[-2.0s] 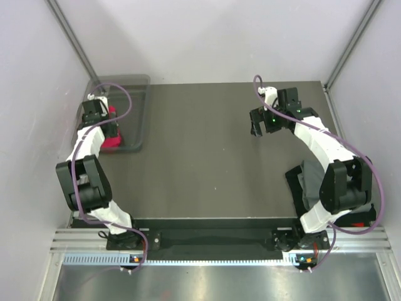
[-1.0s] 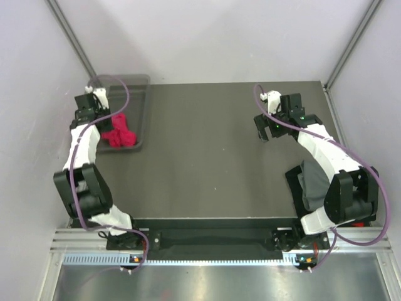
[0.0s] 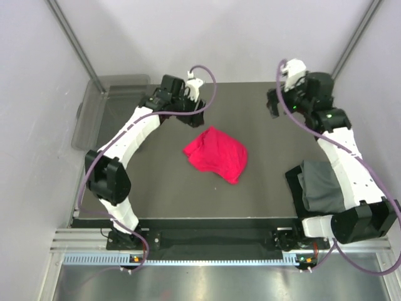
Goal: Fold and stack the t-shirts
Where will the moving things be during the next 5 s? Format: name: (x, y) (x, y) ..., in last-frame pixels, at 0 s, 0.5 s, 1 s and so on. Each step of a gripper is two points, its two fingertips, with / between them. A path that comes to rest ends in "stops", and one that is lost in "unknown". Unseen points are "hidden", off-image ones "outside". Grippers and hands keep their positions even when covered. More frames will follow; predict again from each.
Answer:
red t-shirt: (217, 154) (217, 154) (216, 153) (214, 152) (215, 119) (247, 136) (252, 155) (252, 156) (252, 156) (249, 155) (232, 154)
robot's left gripper: (193, 116)/(203, 122) (155, 134)/(168, 138) (142, 129)/(155, 131) (140, 130)/(153, 131) (139, 129)/(150, 130) (181, 143)/(190, 150) (196, 154)/(203, 162) (199, 154)/(204, 159) (199, 156)/(203, 161) (200, 159)/(200, 159) (185, 117)/(185, 117)
robot's right gripper: (267, 105)/(290, 93) (237, 176)/(239, 159) (224, 182)/(224, 165) (220, 165)/(220, 165) (243, 55)/(243, 55) (277, 103)/(277, 103) (280, 113)/(280, 113) (279, 117)/(279, 117) (278, 120)/(278, 120) (278, 121)/(278, 121) (286, 110)/(286, 110)

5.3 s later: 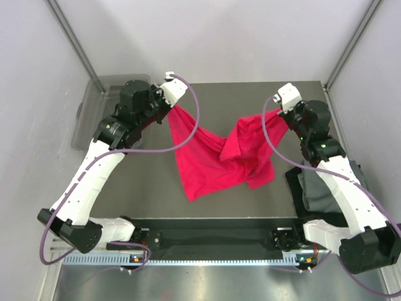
red t-shirt: (222, 153) (224, 165) (223, 166) (223, 166) (223, 166) (223, 166) (223, 166) (226, 149) (234, 125) (250, 135) (239, 154)
robot's left gripper: (168, 102)/(168, 102) (174, 138)/(174, 138) (164, 137)/(164, 137) (161, 141)/(161, 141) (160, 140)/(160, 140) (160, 140)/(160, 140) (160, 140)/(160, 140) (157, 123)/(157, 123) (142, 78)/(142, 78) (110, 86)/(110, 86) (124, 78)/(124, 78)
robot's right gripper: (291, 108)/(291, 108) (277, 147)/(283, 138) (241, 169)/(239, 162) (239, 165)/(237, 159) (240, 169)/(238, 162) (239, 166)/(237, 162) (238, 163)/(237, 162) (253, 99)/(253, 99) (322, 59)/(322, 59) (388, 88)/(388, 88) (340, 58)/(340, 58)

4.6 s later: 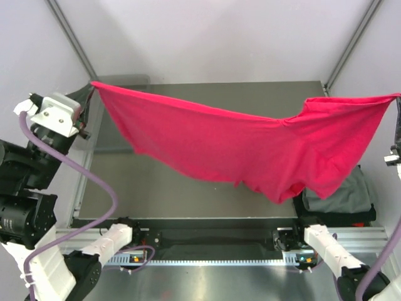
red t-shirt: (254, 140) (233, 160) (231, 141) (242, 115) (250, 142) (234, 177) (229, 158) (229, 152) (229, 147) stops
robot's left gripper: (94, 82)/(94, 82) (143, 96)/(143, 96) (163, 98)/(163, 98) (129, 63)/(129, 63) (91, 62)/(91, 62) (152, 106)/(152, 106) (170, 101)/(170, 101) (175, 87)/(175, 87) (175, 86)/(175, 86) (173, 83)/(173, 83) (170, 89)/(170, 89)
robot's right gripper: outside (310, 61)/(310, 61) (294, 69)/(294, 69) (364, 59)/(364, 59) outside (306, 87)/(306, 87) (287, 89)/(287, 89) (283, 79)/(283, 79) (284, 82)/(284, 82) (291, 87)/(291, 87) (290, 103)/(290, 103)

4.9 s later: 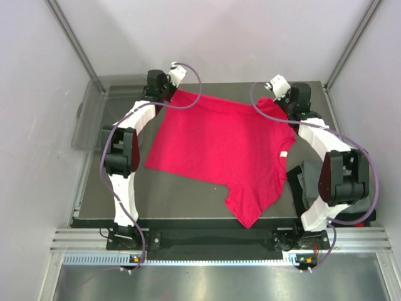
red t-shirt: (229, 149) (226, 152) (225, 155) (224, 157) (224, 158) (225, 159) (225, 159) (225, 159) (225, 159) (228, 156) (230, 153)
robot's left gripper: (171, 89)/(171, 89) (168, 95)/(168, 95) (169, 103)/(169, 103) (167, 106)/(167, 106) (164, 113)/(164, 113) (153, 110)/(161, 115) (154, 91)/(163, 97) (163, 101)/(173, 106) (164, 103)/(174, 107) stops
robot's right gripper: (290, 102)/(290, 102) (286, 113)/(286, 113) (284, 128)/(284, 128) (280, 133)/(280, 133) (279, 139)/(279, 139) (266, 152)/(270, 149) (271, 139)/(277, 134) (288, 126)/(297, 122) (289, 132)/(297, 129) (290, 131)/(290, 131) (291, 119)/(291, 119)

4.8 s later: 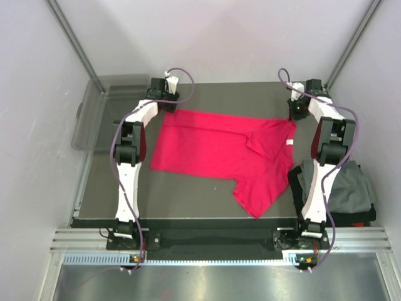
red t-shirt: (230, 153) (230, 153) (230, 152) (231, 152) (231, 147) (231, 141) (231, 137) stops
robot's left gripper: (163, 104)/(174, 108) (162, 102)/(172, 104) (162, 106)/(170, 107) (168, 111)/(168, 111) (166, 108)/(166, 108) (162, 107)/(162, 107) (159, 105)/(160, 105) (155, 93)/(170, 95) (157, 125)/(168, 131) (145, 134)/(158, 139) (146, 138)/(158, 144)
robot's right gripper: (290, 121)/(290, 121) (290, 119)/(290, 119) (290, 119)/(290, 119) (290, 119)/(290, 119) (288, 107)/(288, 107) (281, 100)/(281, 100) (283, 98)/(284, 97) (285, 99)/(300, 93) (269, 173)/(271, 161) (271, 203)/(269, 192) (271, 199)/(269, 189)

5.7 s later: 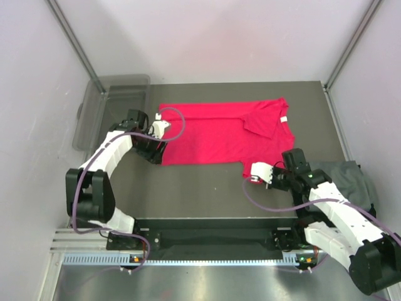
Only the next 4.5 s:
red t-shirt: (231, 137) (231, 137) (231, 137) (230, 135) (227, 128) (226, 125) (227, 122) stops
robot's left gripper: (152, 157)/(161, 163) (153, 162)/(161, 167) (156, 163)/(161, 166) (158, 164)/(158, 164) (155, 145)/(155, 145) (158, 129)/(158, 129) (161, 117)/(161, 117) (159, 116)/(159, 116) (154, 116)/(159, 117) (164, 120)/(168, 121)
robot's right gripper: (272, 181)/(272, 181) (272, 181)/(272, 181) (272, 181)/(272, 181) (275, 174)/(275, 174) (287, 131)/(287, 131) (282, 112)/(282, 112) (275, 96)/(275, 96) (274, 94)/(274, 94) (273, 92)/(279, 86) (288, 107)/(294, 104)

